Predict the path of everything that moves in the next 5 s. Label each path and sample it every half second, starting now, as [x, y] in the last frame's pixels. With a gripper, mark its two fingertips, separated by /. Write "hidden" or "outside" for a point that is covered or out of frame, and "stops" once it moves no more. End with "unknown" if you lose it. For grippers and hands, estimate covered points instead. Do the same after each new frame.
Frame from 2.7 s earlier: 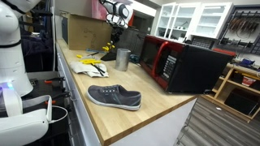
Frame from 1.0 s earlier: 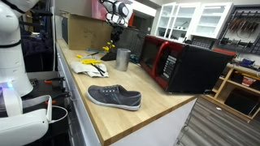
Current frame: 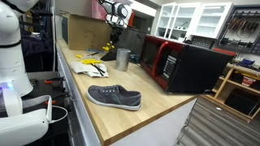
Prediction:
gripper: [111, 46]/[111, 47] [110, 46]/[111, 47] [110, 46]/[110, 46] [109, 46]/[110, 46] [109, 46]/[110, 46] [110, 48]/[113, 49] [108, 46]/[116, 47] [110, 43]/[115, 44] [106, 41]/[108, 41] [104, 41]/[102, 41] [111, 47]/[106, 47]

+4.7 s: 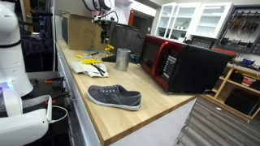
gripper: [106, 43]/[102, 43] [113, 47]/[108, 47] [114, 48]/[110, 47] [115, 43]/[113, 42] [117, 49]/[117, 49] [117, 58]/[118, 58] [119, 62]/[119, 62] [122, 61]/[122, 61] [122, 59]/[122, 59] [121, 57]/[121, 57] [119, 56]/[119, 56]

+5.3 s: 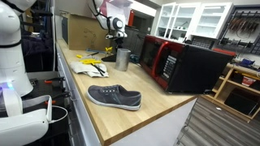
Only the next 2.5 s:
gripper: [119, 56]/[119, 56] [118, 56]/[118, 56] [118, 55]/[118, 55] [121, 48]/[122, 48] [123, 38]/[121, 38] [124, 31]/[119, 32]

